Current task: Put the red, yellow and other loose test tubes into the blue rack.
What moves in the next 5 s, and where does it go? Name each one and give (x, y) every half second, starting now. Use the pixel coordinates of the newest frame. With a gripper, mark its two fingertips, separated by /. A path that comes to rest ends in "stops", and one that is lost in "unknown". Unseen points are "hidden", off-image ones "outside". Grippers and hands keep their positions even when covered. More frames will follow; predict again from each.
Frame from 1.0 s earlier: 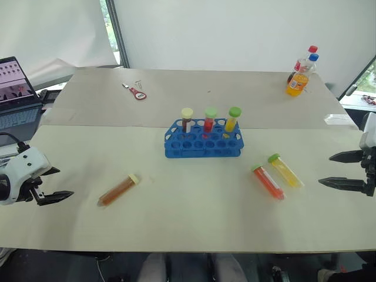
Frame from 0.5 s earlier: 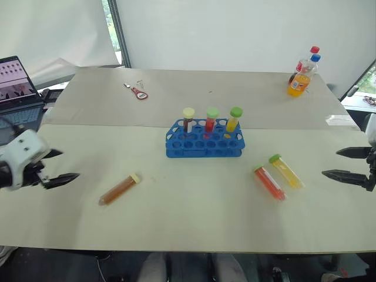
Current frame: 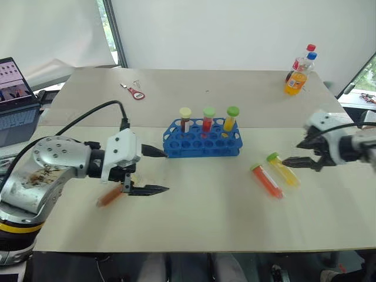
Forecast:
yellow test tube with green cap: (286, 170) (286, 170) (287, 170) (260, 148) (233, 125) (234, 130) (236, 136) stops
red test tube with green cap: (269, 182) (269, 182) (269, 182) (269, 182) (269, 182) (269, 182) (269, 182) (269, 182) (269, 182) (270, 182) (221, 155)
left gripper: (170, 189)/(168, 156) (189, 203)/(193, 166) (189, 204)/(193, 168) (183, 187)/(181, 154) (177, 171)/(168, 140) (181, 167)/(172, 137) (187, 161)/(176, 132) (182, 167)/(174, 137) (182, 195)/(182, 160) (185, 199)/(187, 164) (170, 180)/(164, 149)
right gripper: (281, 163)/(296, 146) (280, 170)/(292, 163) (278, 171)/(289, 164) (252, 148)/(263, 142) (226, 125)/(237, 121) (227, 129)/(240, 124) (226, 135)/(244, 129) (248, 154)/(264, 144) (258, 176)/(272, 168) (260, 181)/(271, 174) (215, 157)/(226, 150)

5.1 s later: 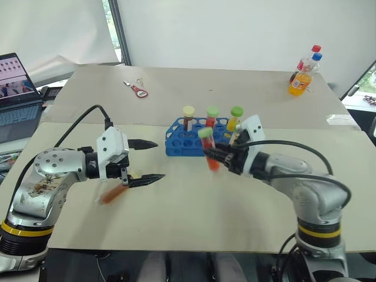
red test tube with green cap: (209, 149) (209, 130) (209, 127) (208, 137) (208, 137) (214, 137) stops
brown test tube with pale yellow cap: (119, 190) (119, 190) (119, 190) (119, 190) (119, 190) (119, 188) (146, 164) (180, 134) (191, 125) (194, 126) (197, 127)
left gripper: (166, 175)/(159, 145) (166, 170)/(159, 141) (166, 166)/(158, 136) (159, 157)/(148, 132) (120, 189)/(115, 163) (131, 197)/(122, 176) (157, 168)/(148, 152) (190, 133)/(181, 122) (202, 123)/(191, 115) (204, 123)/(193, 117) (206, 124)/(194, 119)
right gripper: (203, 151)/(214, 144) (203, 127)/(215, 124) (202, 124)/(216, 122) (199, 135)/(221, 131) (194, 192)/(201, 164) (193, 200)/(198, 172) (209, 192)/(217, 166) (227, 186)/(238, 162) (233, 179)/(248, 158) (234, 174)/(252, 156) (234, 170)/(255, 155)

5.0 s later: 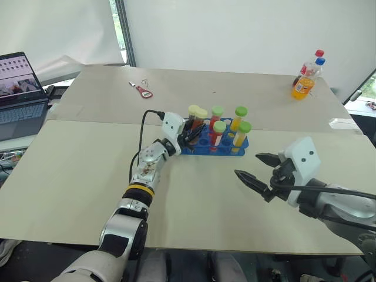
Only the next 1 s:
brown test tube with pale yellow cap: (197, 127) (194, 132) (191, 136)
left gripper: (206, 124)/(194, 119) (175, 142)/(165, 128) (145, 159)/(136, 136)
right gripper: (234, 170)/(255, 155) (251, 161)/(271, 142) (267, 155)/(285, 132)

